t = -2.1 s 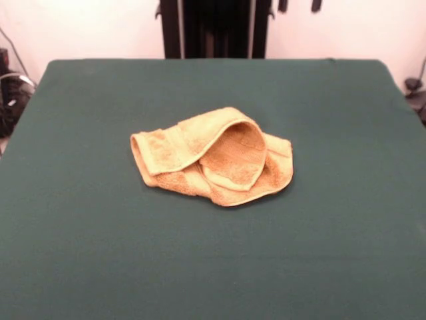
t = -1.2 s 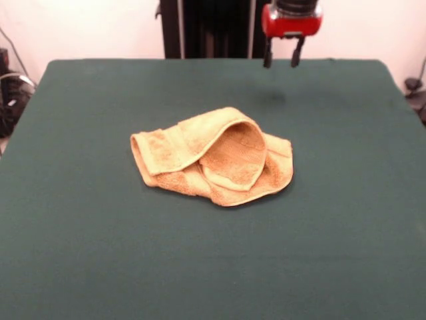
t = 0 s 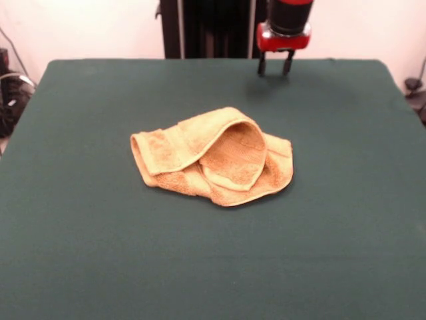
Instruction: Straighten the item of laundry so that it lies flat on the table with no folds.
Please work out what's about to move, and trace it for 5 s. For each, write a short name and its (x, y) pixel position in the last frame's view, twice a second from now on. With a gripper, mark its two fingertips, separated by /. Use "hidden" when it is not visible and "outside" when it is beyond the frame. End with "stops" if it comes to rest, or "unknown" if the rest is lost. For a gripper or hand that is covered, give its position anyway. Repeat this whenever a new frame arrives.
gripper: (284, 72)/(266, 74) (284, 72)/(266, 74) (284, 73)/(266, 74) (285, 77)/(267, 78) (285, 78)/(267, 79) (285, 78)/(266, 79) (284, 79)/(266, 81) (285, 86)/(266, 87) (296, 100)/(275, 101) (302, 106)/(278, 107) (292, 132)/(268, 132)

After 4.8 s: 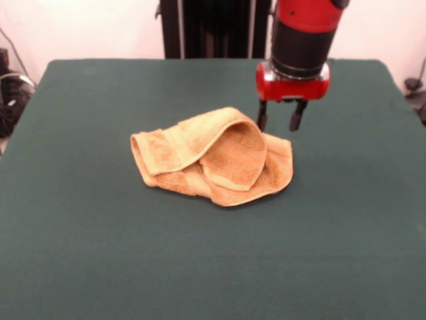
orange towel: (214, 159) (214, 159) (213, 160) (213, 160) (212, 160) (210, 160) (201, 154) (196, 150) (198, 150) stops
gripper: (292, 133)/(268, 133) (289, 153)/(266, 154) (288, 162)/(265, 163) (288, 163)/(265, 163) (288, 162)/(265, 163) (272, 161)/(248, 161) (178, 160)/(153, 157) (138, 158)/(113, 154) (164, 162)/(139, 160) (198, 164)/(172, 163) (201, 168)/(177, 168)

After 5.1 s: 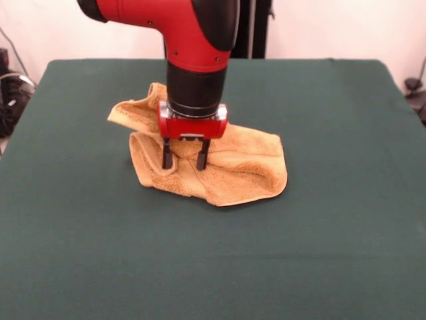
orange towel: (200, 149) (199, 149) (198, 150) (198, 150) (198, 151) (198, 151) (198, 151) (198, 150) (198, 148) (197, 140) (198, 127)
gripper: (200, 170)/(175, 170) (196, 171)/(171, 171) (196, 174)/(171, 173) (196, 175)/(171, 174) (195, 176)/(170, 175) (195, 175)/(170, 174) (195, 174)/(171, 172) (195, 174)/(171, 171) (195, 169)/(171, 167) (194, 161)/(171, 159) (195, 146)/(172, 144)

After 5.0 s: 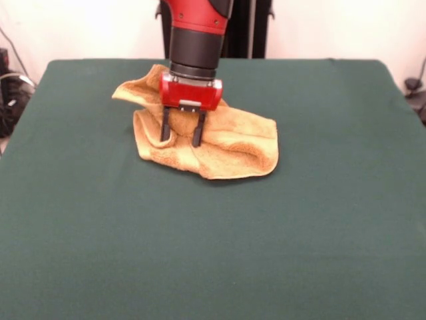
orange towel: (198, 127) (197, 123) (197, 123) (197, 123) (199, 120) (200, 118) (202, 118) stops
gripper: (195, 146)/(172, 144) (195, 143)/(172, 141) (195, 143)/(172, 141) (195, 143)/(172, 141) (194, 138)/(172, 136) (198, 108)/(176, 106) (203, 105)/(181, 103) (212, 107)/(190, 105) (214, 112)/(192, 111) (212, 115)/(191, 114) (212, 115)/(191, 114)

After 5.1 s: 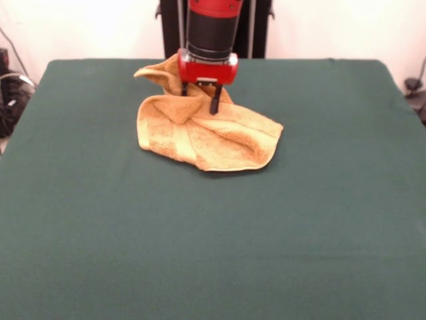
gripper: (212, 115)/(191, 114) (212, 115)/(191, 114) (207, 115)/(196, 114) (201, 115)/(201, 115) (201, 115)/(200, 115) (197, 116)/(196, 116) (196, 116)/(195, 116) (196, 116)/(195, 116) (197, 116)/(196, 117) (197, 118)/(196, 118) (196, 120)/(195, 120)

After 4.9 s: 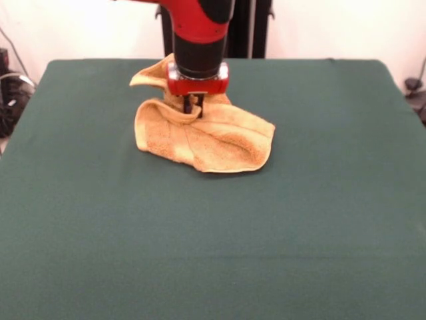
orange towel: (198, 119) (198, 120) (198, 121) (198, 123) (197, 123) (196, 124) (188, 135) (183, 142) (183, 146) (184, 153) (188, 162)
gripper: (196, 119)/(195, 119) (195, 121)/(195, 121) (195, 122)/(194, 122) (195, 122)/(194, 122) (194, 123)/(193, 123) (190, 125)/(189, 125) (180, 129)/(179, 129) (174, 133)/(174, 133) (175, 138)/(174, 138) (177, 142)/(176, 142) (183, 147)/(182, 147)

